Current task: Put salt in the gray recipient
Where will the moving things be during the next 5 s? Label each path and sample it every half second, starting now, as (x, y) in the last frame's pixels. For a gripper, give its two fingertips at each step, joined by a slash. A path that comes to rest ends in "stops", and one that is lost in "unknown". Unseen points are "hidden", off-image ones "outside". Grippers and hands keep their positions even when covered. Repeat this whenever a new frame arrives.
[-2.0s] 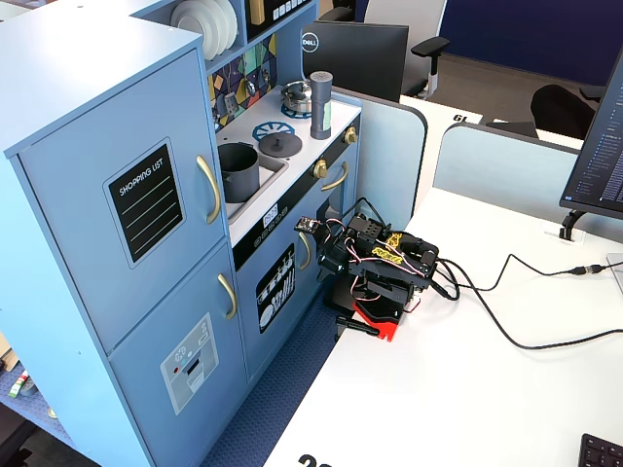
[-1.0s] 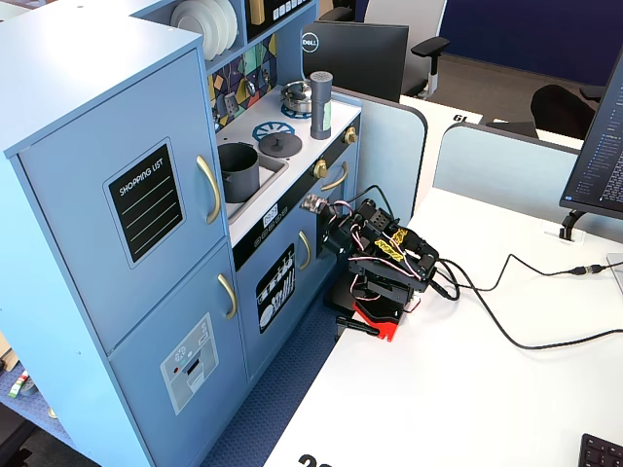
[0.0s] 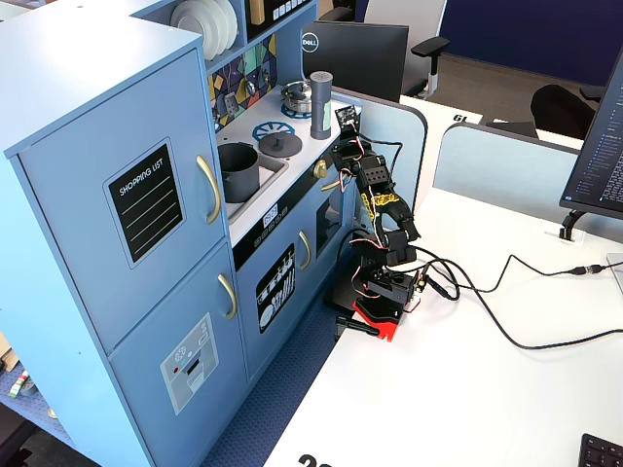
gray salt shaker: (320, 105) (320, 105) (320, 105) (320, 105) (320, 105) (320, 105) (317, 100) (311, 91) (276, 94) (244, 99) (226, 111)
black robot gripper: (328, 153)/(334, 153) (316, 124)/(336, 130) (304, 116)/(331, 116) (301, 111)/(328, 108) (297, 107)/(326, 105) (300, 103)/(325, 102) (299, 97)/(321, 97) (292, 90)/(315, 90) (260, 85)/(280, 94) (230, 83)/(247, 101) (213, 92)/(226, 118)

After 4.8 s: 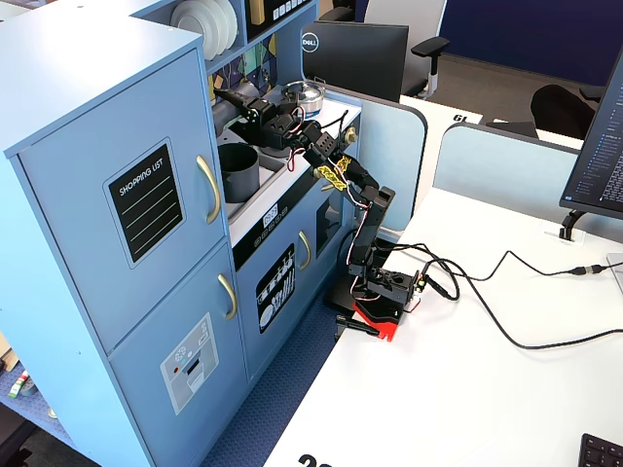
gray salt shaker: (230, 108) (220, 116) (219, 129) (216, 140) (217, 137) (218, 133) (214, 127) (215, 127) (214, 127) (216, 116) (246, 100)
black robot gripper: (214, 91)/(232, 111) (212, 95)/(217, 129) (213, 110)/(215, 142) (211, 122)/(212, 153) (213, 119)/(213, 150) (215, 116)/(214, 146) (212, 108)/(210, 140) (213, 109)/(211, 140) (211, 108)/(210, 140) (210, 95)/(215, 129) (236, 83)/(248, 106)

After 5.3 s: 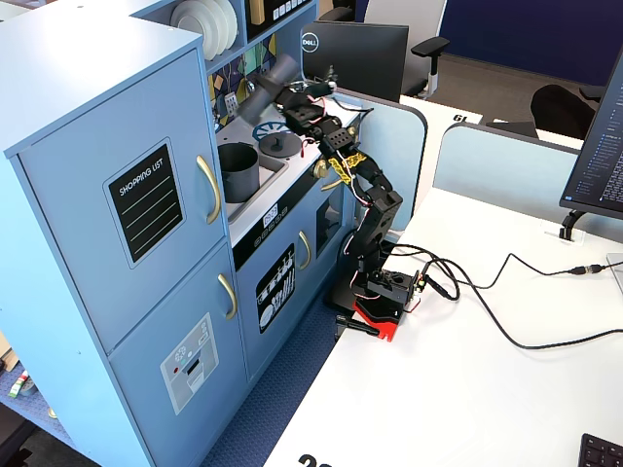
gray salt shaker: (268, 90) (308, 93) (311, 98) (315, 103) stops
black robot gripper: (256, 76)/(273, 91) (289, 88)/(313, 92) (293, 94)/(317, 95) (298, 100)/(320, 97) (300, 96)/(322, 96) (301, 100)/(323, 100) (296, 113)/(325, 109) (304, 140)/(327, 138) (308, 210)/(320, 219) (312, 258)/(321, 274) (317, 278)/(322, 281)

